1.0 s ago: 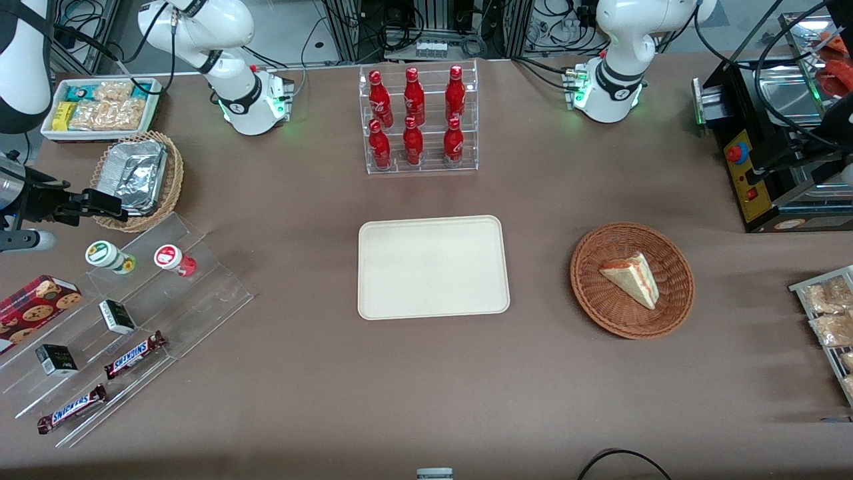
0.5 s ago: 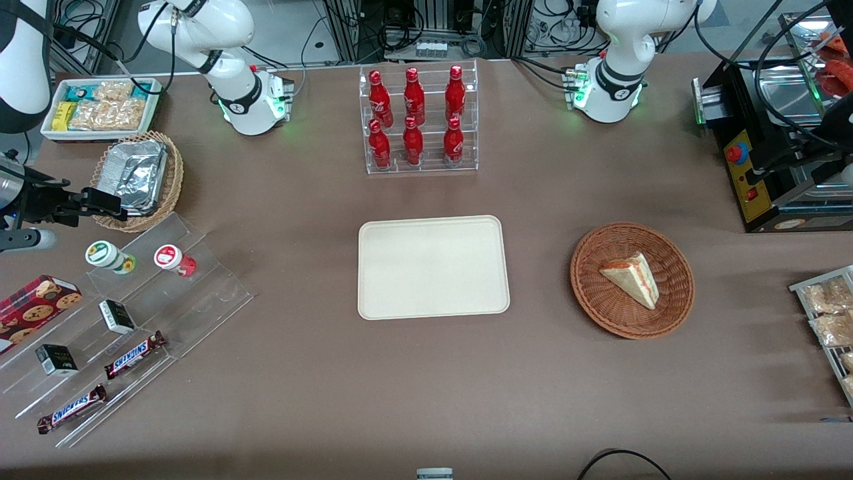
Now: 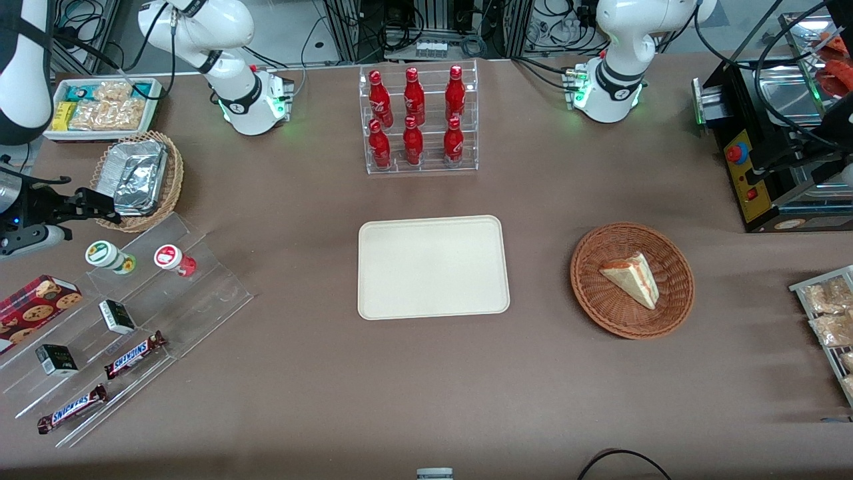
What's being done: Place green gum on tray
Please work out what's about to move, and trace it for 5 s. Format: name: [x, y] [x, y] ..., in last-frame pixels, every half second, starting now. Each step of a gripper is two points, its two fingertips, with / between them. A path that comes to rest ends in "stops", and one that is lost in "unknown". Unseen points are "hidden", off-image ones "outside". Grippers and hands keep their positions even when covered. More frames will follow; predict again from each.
green gum bottle with white lid: [109, 257] [109, 257] [109, 257] [109, 257] [109, 257] [109, 256] [128, 253] [201, 250] [279, 245] [321, 245] hidden
gripper: [73, 236]/[118, 221] [57, 250]/[98, 225] [67, 255]/[105, 229] [83, 260]/[119, 236] [98, 259]/[119, 243] [93, 260]/[115, 243] [106, 258]/[128, 241] [183, 251]/[206, 237] [266, 239]/[289, 229] [338, 245]/[362, 240] [381, 254]/[404, 252]

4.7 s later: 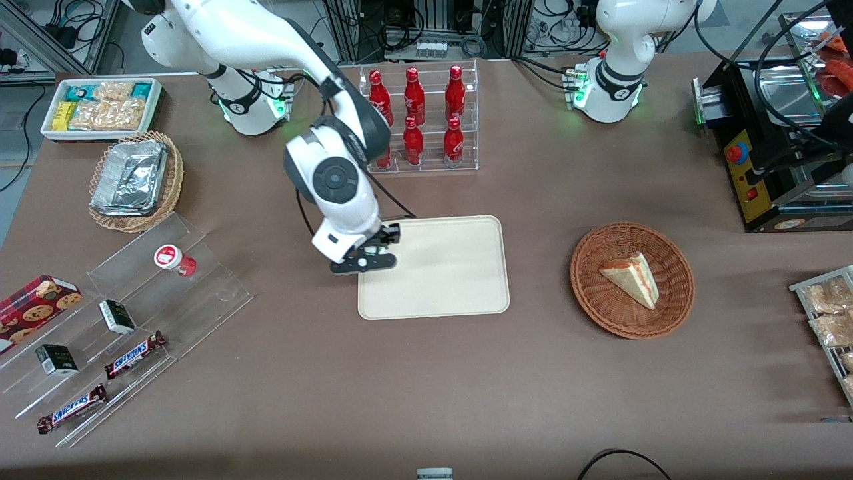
gripper: [362, 249]/[386, 246] [397, 256]/[419, 255] [411, 258]/[433, 257] [413, 262]/[434, 261] [407, 263]/[441, 262] [407, 263]/[442, 261] [377, 243]/[415, 238] [303, 245]/[344, 236] [226, 260]/[267, 250] [153, 251]/[196, 248] [109, 231]/[152, 229]

